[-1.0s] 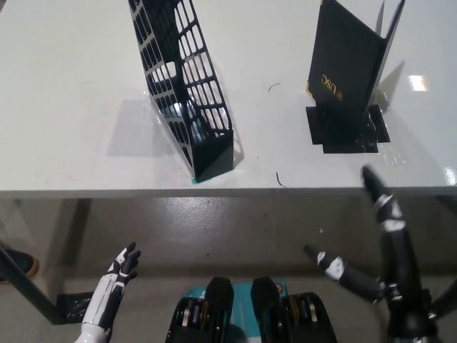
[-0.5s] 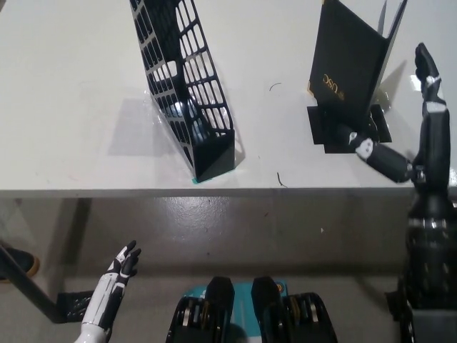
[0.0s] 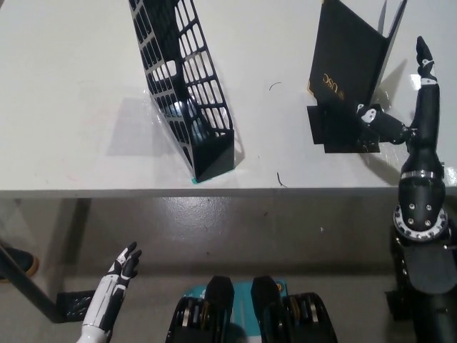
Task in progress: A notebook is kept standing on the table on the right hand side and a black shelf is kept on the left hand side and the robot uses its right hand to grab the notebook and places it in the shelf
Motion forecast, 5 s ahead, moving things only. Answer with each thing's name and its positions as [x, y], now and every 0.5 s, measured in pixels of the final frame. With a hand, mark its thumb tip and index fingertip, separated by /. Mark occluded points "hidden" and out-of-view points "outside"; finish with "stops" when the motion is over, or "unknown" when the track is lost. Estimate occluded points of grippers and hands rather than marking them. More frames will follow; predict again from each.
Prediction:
black notebook with gold logo: [352, 62] [351, 61] [362, 62] [366, 32] [351, 11] [293, 0] [231, 0] [223, 6] [207, 28] [185, 46] [179, 73]
left robot hand: [141, 252]/[136, 243] [141, 255]/[136, 247] [141, 257]/[136, 248] [141, 256]/[136, 248] [140, 258]/[136, 249] [140, 260]/[135, 251] [140, 262]/[135, 253] [140, 266]/[136, 258] [142, 266]/[138, 258] [144, 264]/[140, 256] [146, 264]/[142, 255]
right robot hand: [350, 106]/[420, 37] [336, 81]/[396, 22] [369, 21]/[407, 19] [388, 6]/[420, 6] outside outside outside outside [204, 0]/[230, 0] [179, 0]/[207, 0] outside

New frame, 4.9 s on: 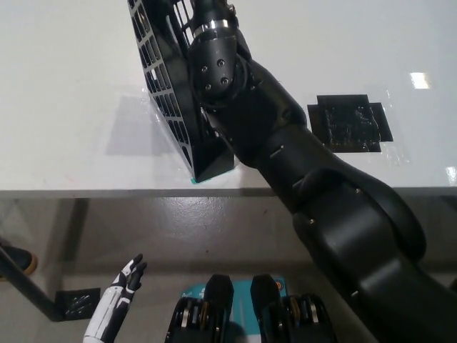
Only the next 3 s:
right robot hand: outside outside [252, 101]/[318, 40] [308, 276]/[360, 201] [310, 280]/[359, 216] [312, 283]/[358, 224] [312, 282]/[358, 223]

